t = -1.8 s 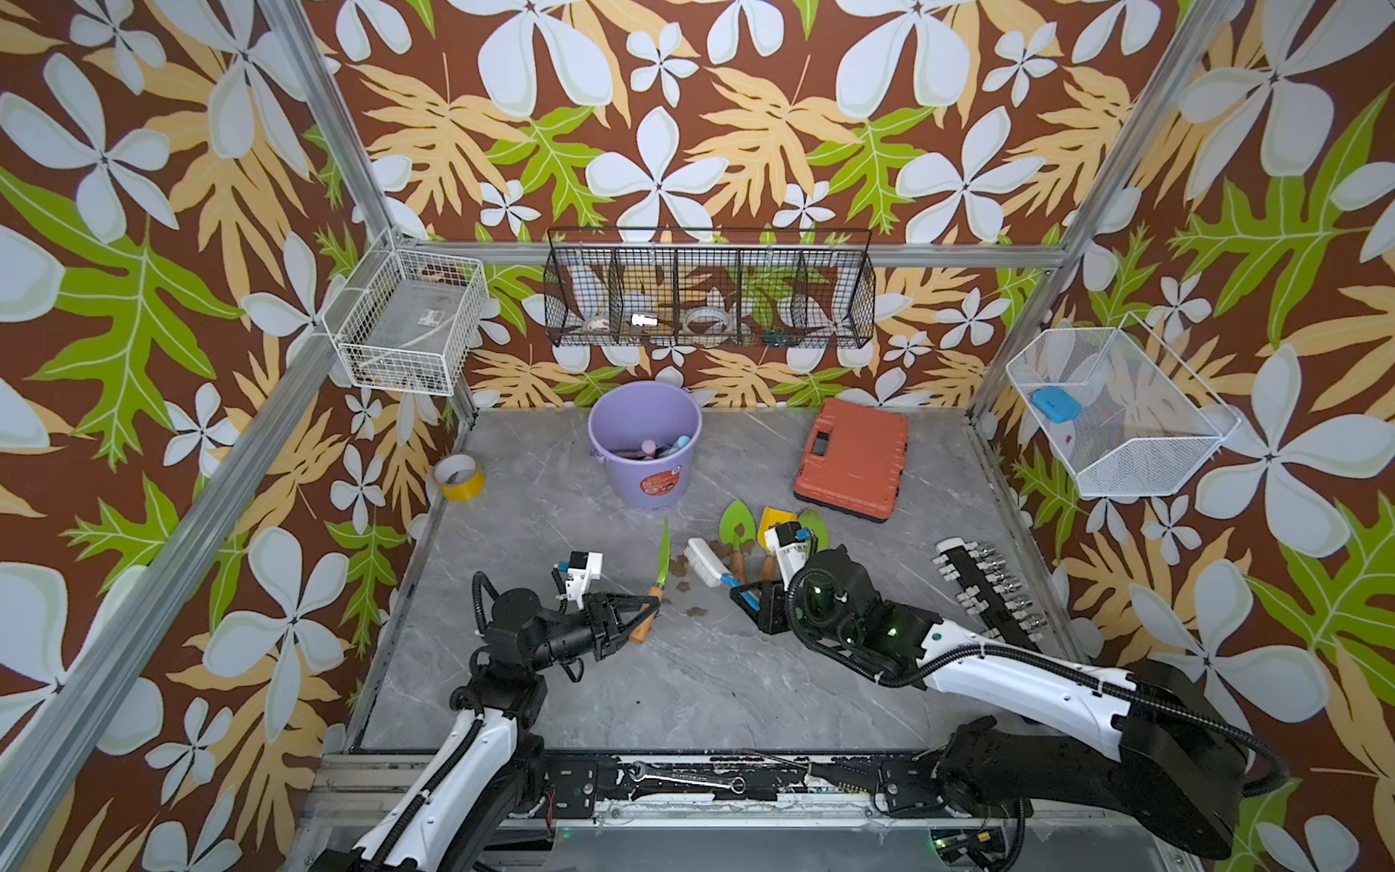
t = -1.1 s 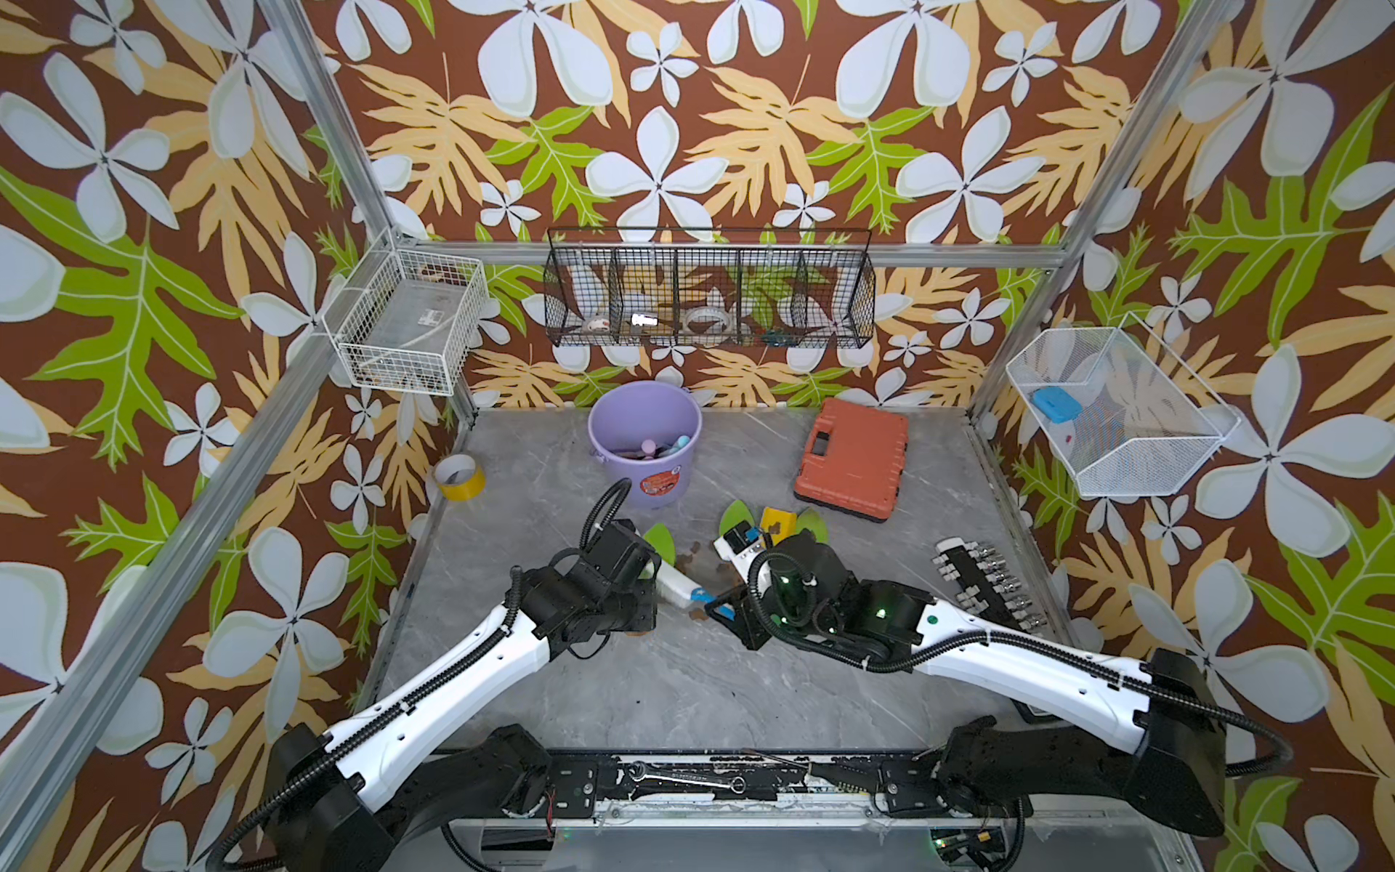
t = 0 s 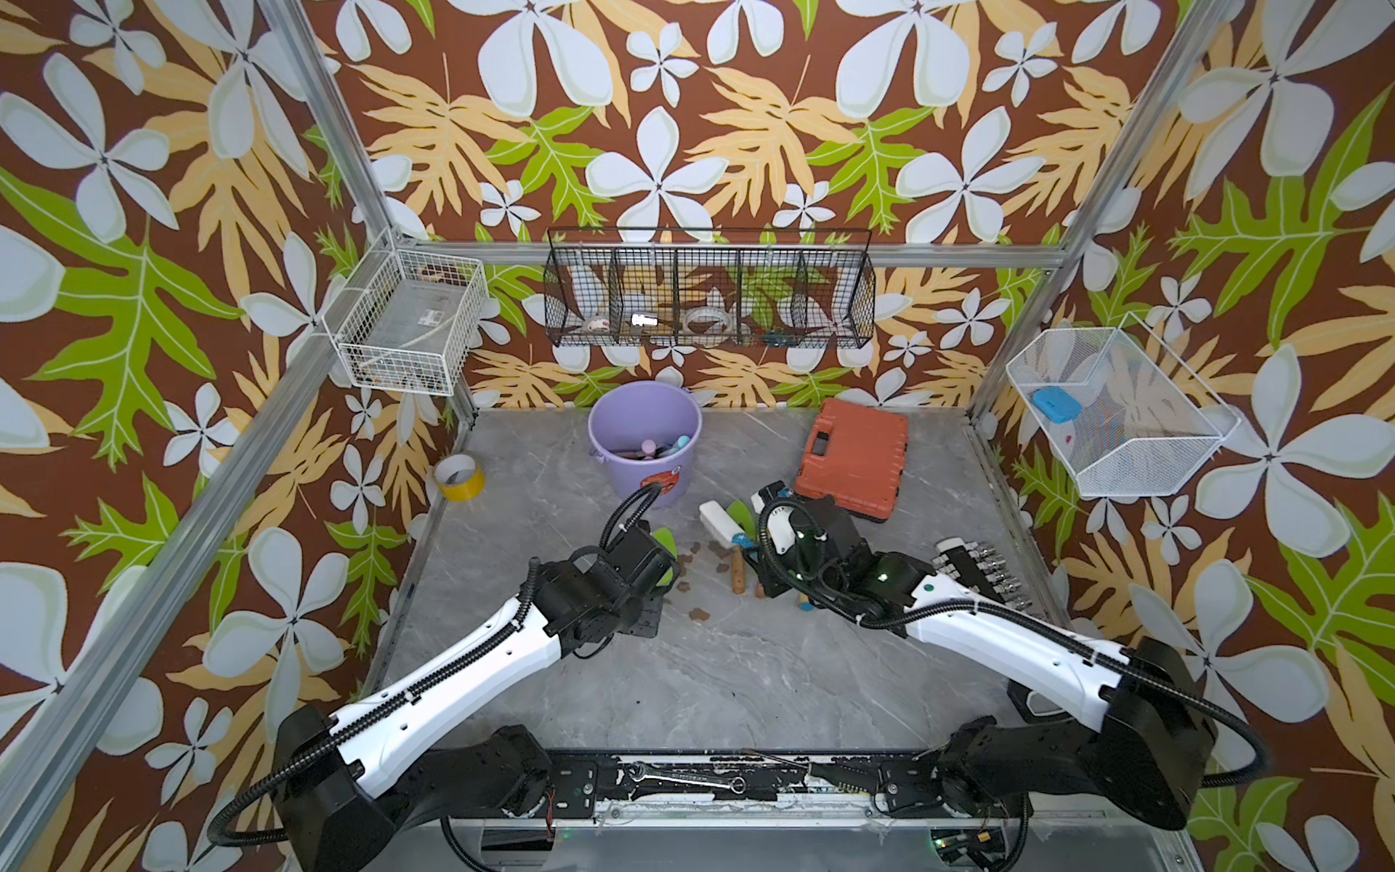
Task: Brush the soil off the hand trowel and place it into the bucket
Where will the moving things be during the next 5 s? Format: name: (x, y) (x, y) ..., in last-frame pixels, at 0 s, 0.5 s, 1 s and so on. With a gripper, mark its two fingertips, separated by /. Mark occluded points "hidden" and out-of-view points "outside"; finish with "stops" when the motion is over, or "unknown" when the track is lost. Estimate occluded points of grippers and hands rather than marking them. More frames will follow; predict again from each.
narrow green trowel with wooden handle: (654, 571) (647, 451) (643, 443) (638, 447) stops
wide green trowel with wooden handle: (737, 541) (737, 541) (737, 541) (737, 541) (737, 541) (737, 541) (737, 541) (737, 541) (717, 547) (665, 580) (667, 589)
white brush with blue handle: (735, 536) (748, 528) (752, 530) (777, 532) (798, 535) (798, 538) (798, 540) (798, 538) (772, 543) (700, 591) (717, 569)
robot's left gripper: (632, 603)/(646, 605) (631, 487)/(645, 487) (619, 437)/(640, 436) (628, 459)/(654, 458) (715, 553)/(741, 554) (734, 563)/(756, 564) (729, 571)/(749, 574) (734, 574)/(742, 576) (681, 597)/(693, 600) (649, 617)/(662, 620) (652, 619)/(665, 622)
robot's right gripper: (744, 554)/(753, 550) (757, 549)/(766, 546) (762, 551)/(771, 548) (772, 548)/(781, 545) (801, 555)/(811, 554) (800, 558)/(809, 557) (800, 560)/(809, 559) (802, 561)/(811, 559) (776, 562)/(785, 560) (704, 603)/(712, 597) (726, 580)/(734, 575)

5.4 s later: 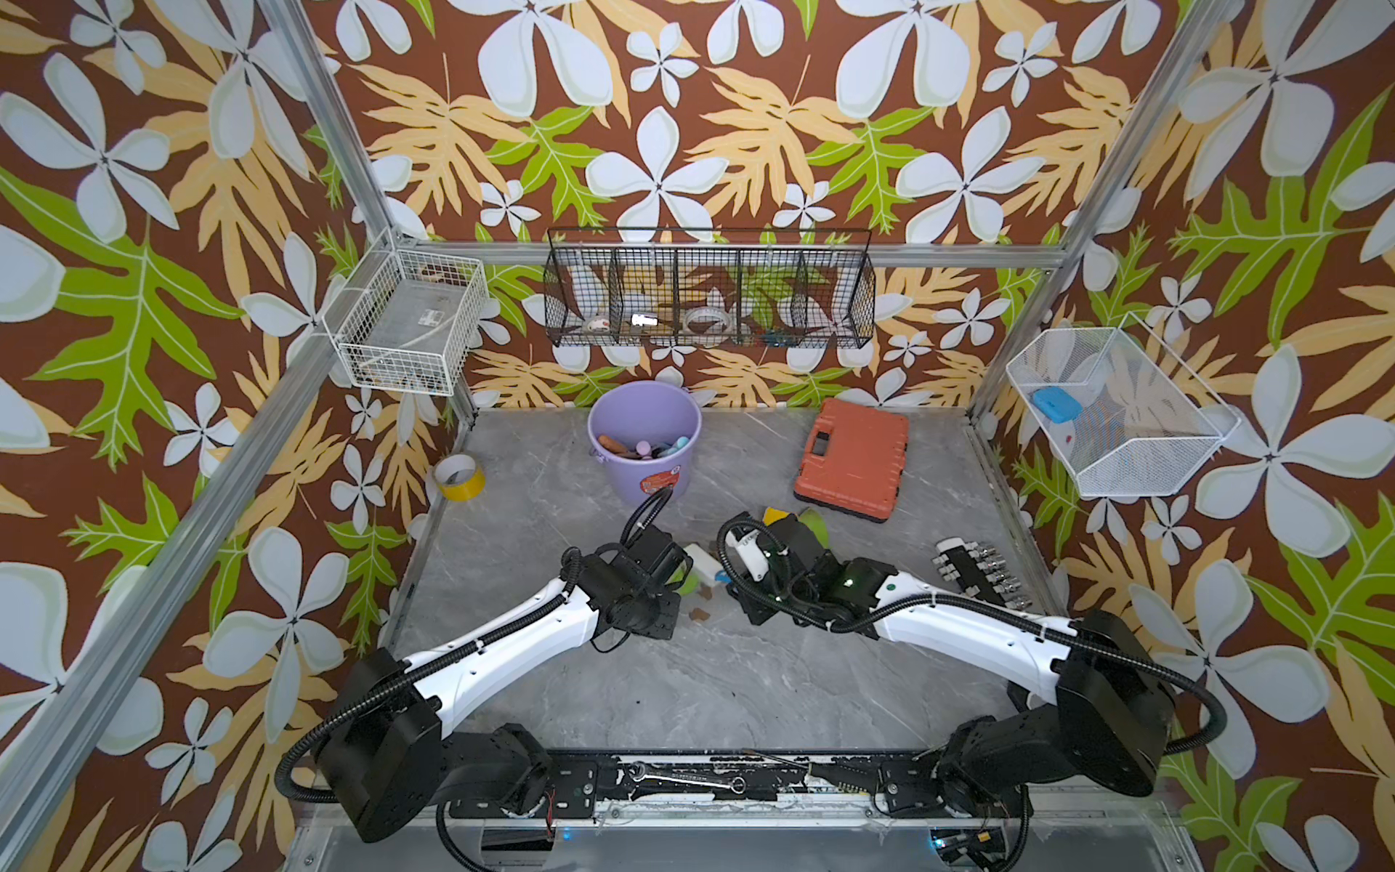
wide green trowel with wooden handle: (667, 589) (667, 591) (667, 593) (666, 594) (664, 596) (663, 597) (661, 596) (667, 588) (651, 572) (632, 557) (632, 549)
white brush with blue handle: (717, 576) (712, 578) (706, 580) (703, 578) (701, 580) (698, 583) (697, 587) (723, 560) (749, 531) (738, 529) (710, 531)
robot's left gripper: (653, 616)/(665, 619) (652, 617)/(665, 619) (653, 619)/(666, 622) (651, 619)/(664, 621) (650, 620)/(662, 622) (649, 618)/(661, 620) (647, 612)/(660, 614) (651, 607)/(664, 608) (651, 588)/(660, 584) (628, 577)/(626, 570) (630, 573)/(627, 566)
robot's right gripper: (729, 590)/(737, 585) (725, 596)/(732, 591) (715, 593)/(723, 588) (713, 599)/(720, 594) (705, 606)/(712, 599) (694, 603)/(700, 597) (723, 571)/(731, 566) (744, 567)/(752, 563) (759, 548)/(767, 545) (739, 551)/(747, 549) (722, 548)/(728, 547)

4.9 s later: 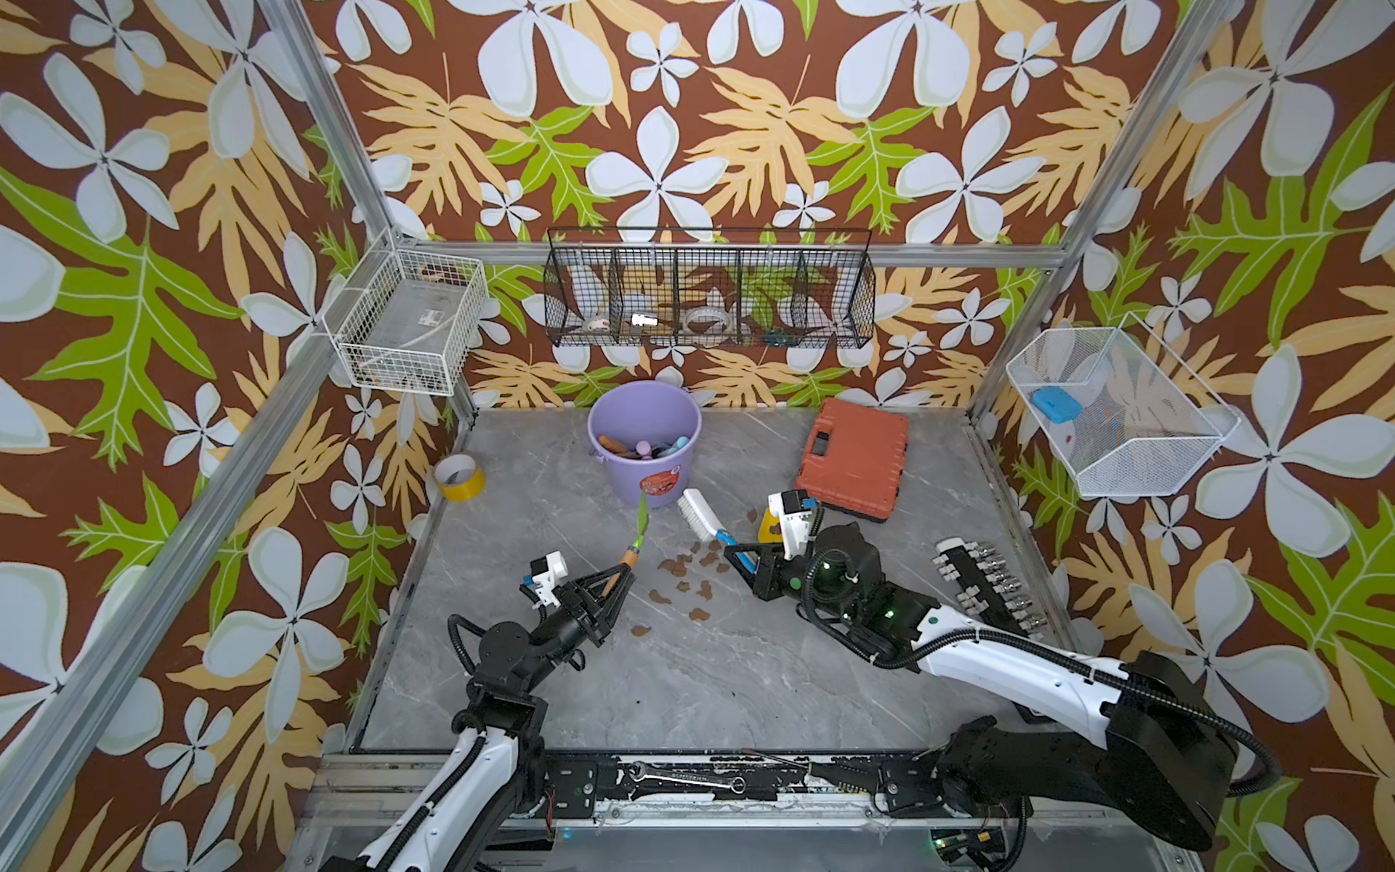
wide green trowel with wooden handle: (632, 549) (632, 548) (632, 541) (657, 538) (649, 548) (641, 558) hidden hidden hidden (632, 447) (632, 447)
white brush with blue handle: (717, 532) (689, 532) (704, 538) (740, 495) (713, 517) (687, 538) (725, 512) (756, 490) (767, 495) (788, 505) (803, 512)
robot's left gripper: (629, 574)/(627, 567) (630, 571)/(626, 564) (633, 575)/(630, 568) (649, 579)/(661, 575) (632, 584)/(645, 584) (627, 581)/(640, 582) (625, 547)/(639, 548) (615, 451)/(629, 450) (608, 435)/(639, 431) (688, 534)/(719, 536) (745, 561)/(778, 566)
robot's right gripper: (726, 550)/(733, 549) (689, 560)/(695, 558) (708, 560)/(715, 558) (748, 518)/(756, 515) (679, 579)/(686, 574) (699, 550)/(706, 546) (752, 510)/(761, 507) (766, 509)/(774, 507) (769, 512)/(777, 510) (794, 527)/(803, 525) (807, 532)/(816, 531)

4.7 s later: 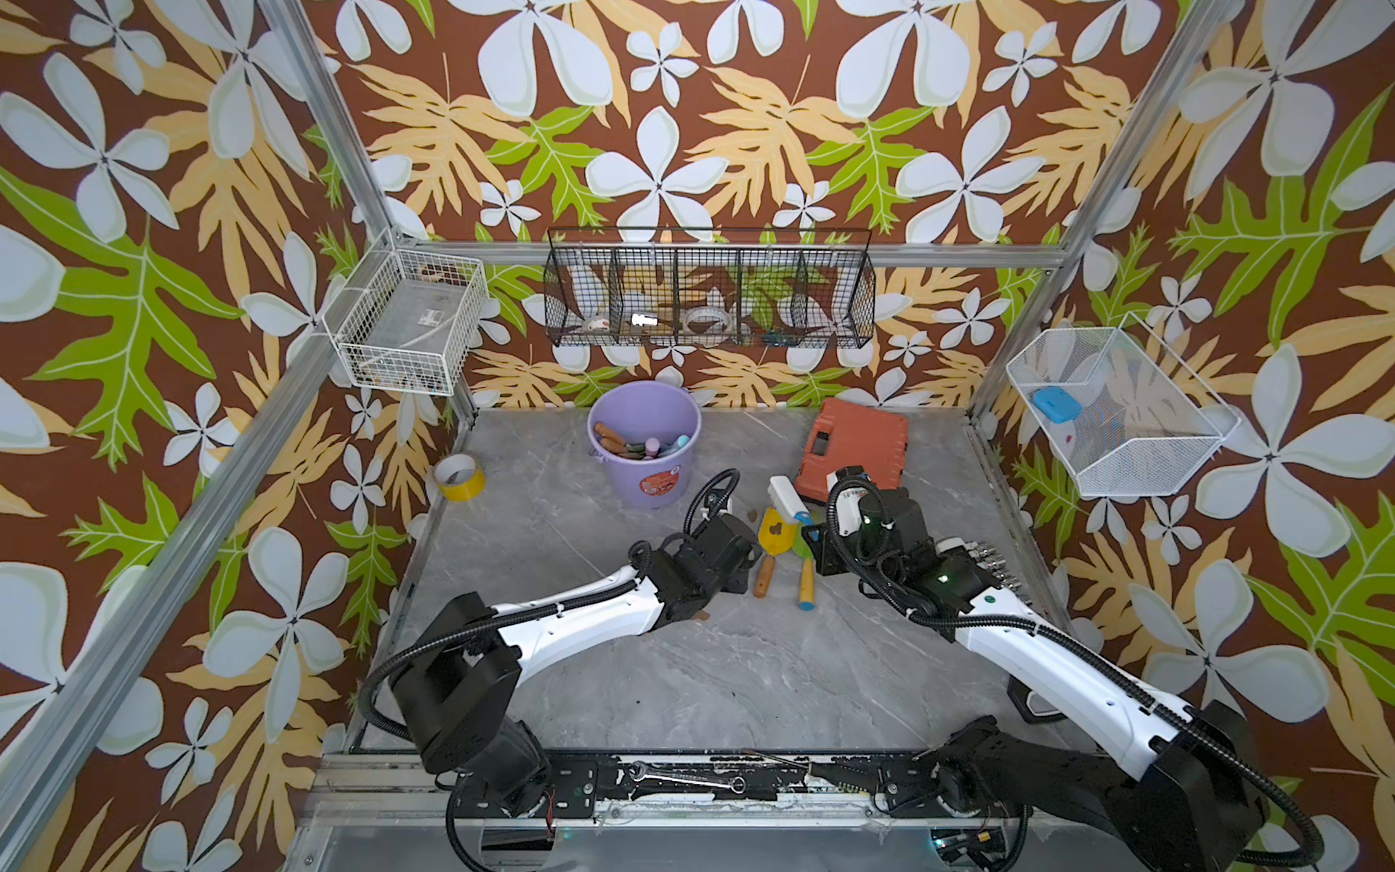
yellow trowel with wooden handle: (772, 547) (772, 547) (776, 547) (772, 544) (721, 541) (663, 586) stops
white brush with blue handle: (798, 512) (806, 512) (809, 514) (811, 514) (804, 510) (684, 567) (677, 567) (688, 567) (707, 558) (716, 550) (724, 543)
robot's left gripper: (715, 554)/(744, 557) (749, 571)/(783, 578) (755, 578)/(778, 583) (754, 577)/(765, 580) (698, 579)/(710, 583) (649, 625)/(662, 627) (637, 625)/(651, 625) (637, 620)/(651, 621) (642, 615)/(655, 617) stops
robot's right gripper: (802, 532)/(812, 531) (810, 532)/(819, 531) (812, 533)/(821, 532) (814, 534)/(823, 533) (809, 528)/(818, 528) (693, 572)/(699, 568) (697, 567)/(704, 562) (710, 565)/(718, 559) (731, 567)/(739, 560) (702, 602)/(709, 595) (735, 558)/(743, 552)

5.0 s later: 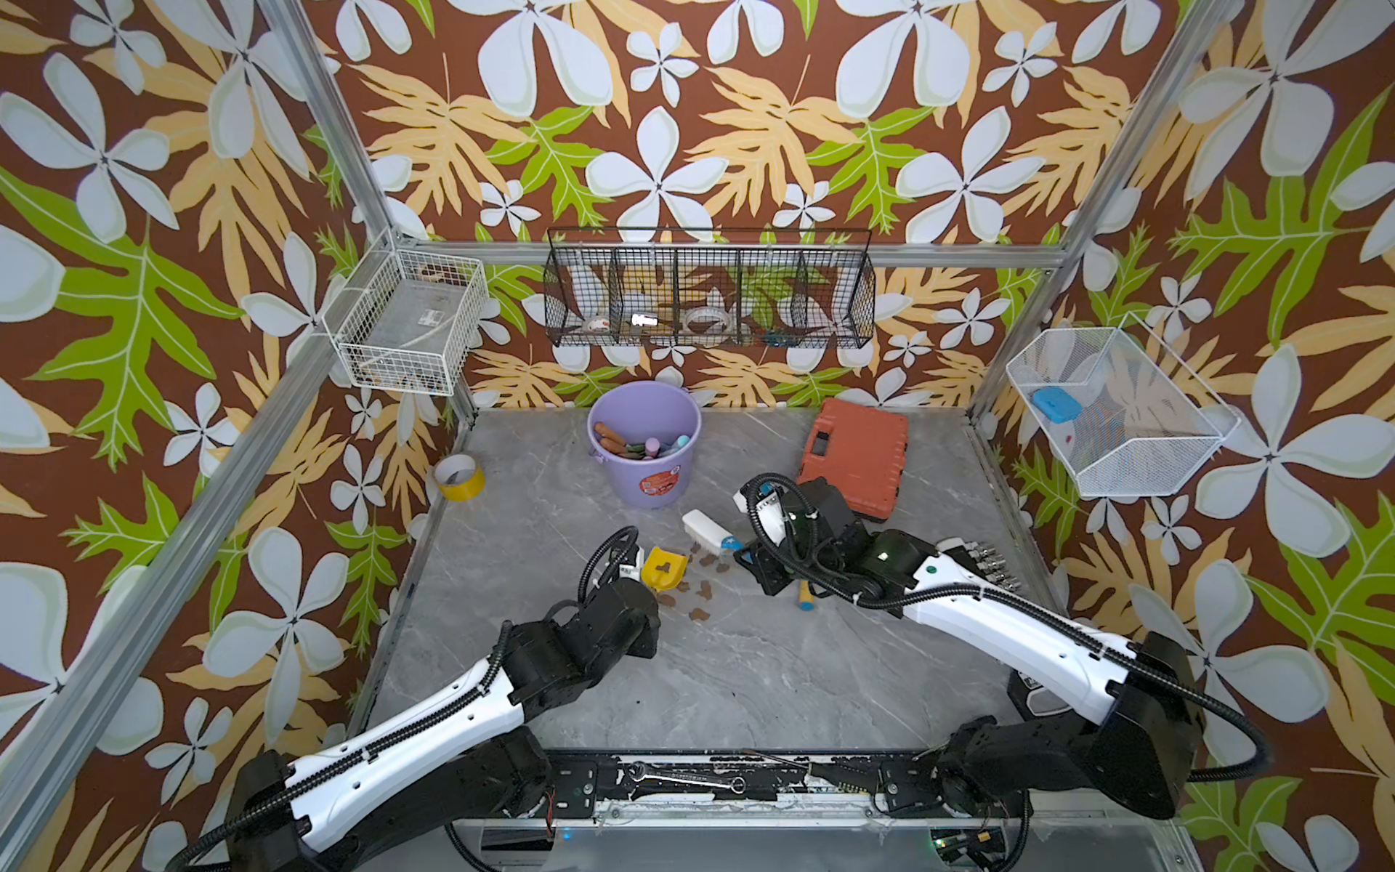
yellow trowel with wooden handle: (652, 589) (650, 581) (649, 574) (647, 567) (646, 564) (629, 557) (628, 541) (631, 529) stops
robot's left gripper: (638, 605)/(651, 607) (631, 587)/(644, 589) (637, 588)/(651, 590) (634, 586)/(648, 588) (631, 586)/(645, 587) (598, 567)/(604, 558) (617, 571)/(612, 563) (617, 564)/(611, 556) (619, 563)/(614, 554) stops
robot's right gripper: (735, 558)/(743, 552) (716, 579)/(723, 572) (709, 559)/(716, 551) (720, 564)/(727, 555) (744, 542)/(753, 536) (754, 555)/(763, 552) (731, 551)/(738, 549) (711, 556)/(717, 554) (701, 570)/(707, 568) (716, 555)/(723, 552) (710, 555)/(716, 552)

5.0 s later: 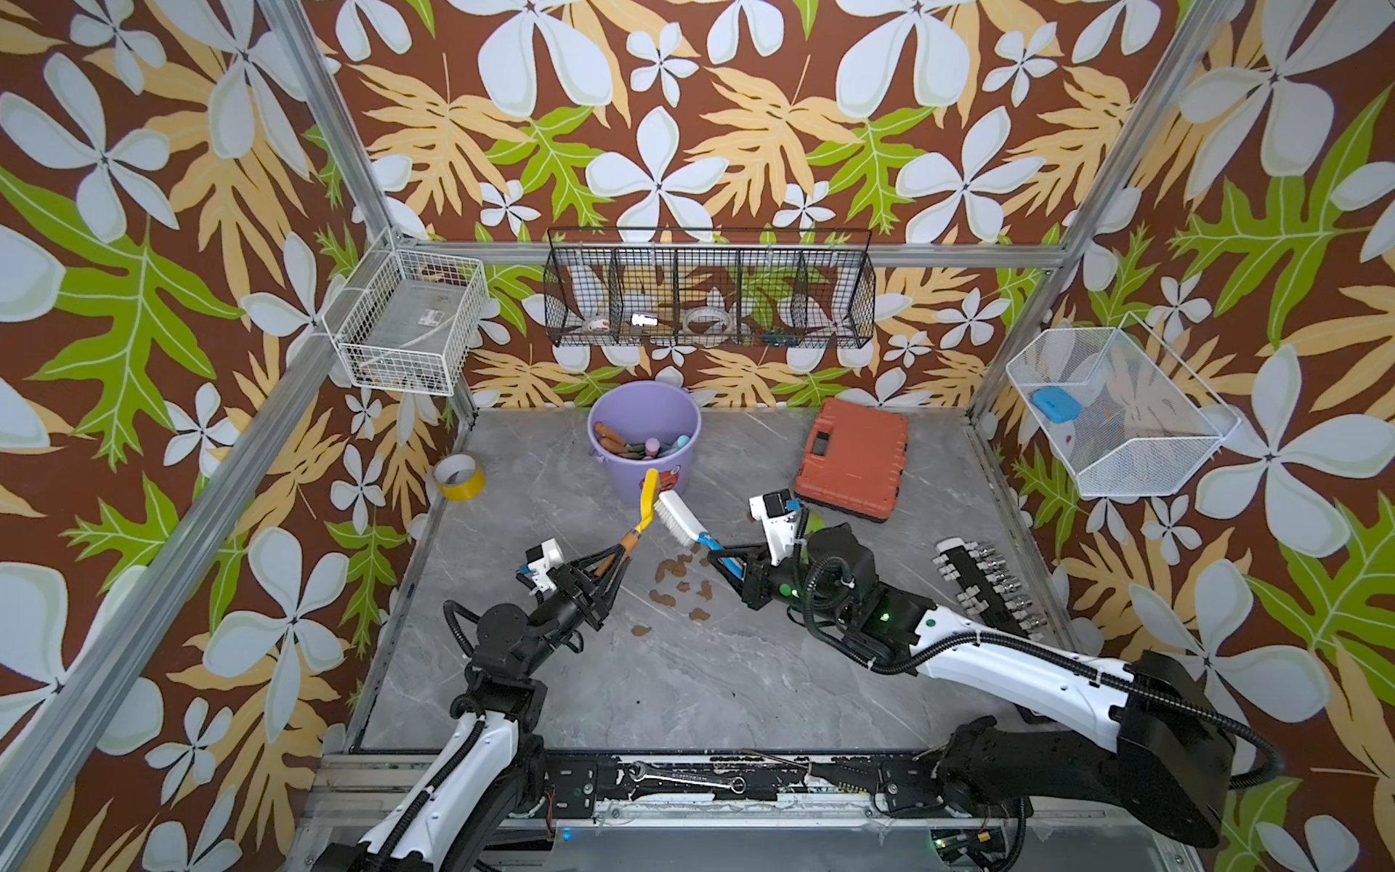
yellow trowel with wooden handle: (636, 523) (639, 517) (667, 512) (673, 542) (672, 550) (665, 530) hidden hidden (639, 445) stops
white brush with blue handle: (697, 534) (691, 560) (756, 477) (724, 524) (707, 539) (763, 484) (780, 469) (785, 467) (837, 497) (870, 498) (889, 500)
robot's left gripper: (625, 556)/(621, 548) (627, 551)/(624, 543) (659, 530)/(671, 527) (649, 548)/(663, 551) (649, 557)/(663, 562) (646, 541)/(660, 545) (619, 463)/(633, 462) (612, 436)/(660, 430) (725, 523)/(782, 530) (788, 568)/(827, 578) (805, 583)/(827, 590)
robot's right gripper: (710, 555)/(716, 552) (704, 581)/(709, 577) (765, 505)/(774, 502) (718, 548)/(726, 544) (735, 532)/(743, 528) (768, 506)/(777, 503) (787, 489)/(796, 487) (791, 489)/(801, 488) (837, 516)/(847, 516) (886, 515)/(896, 518) (886, 521)/(896, 524)

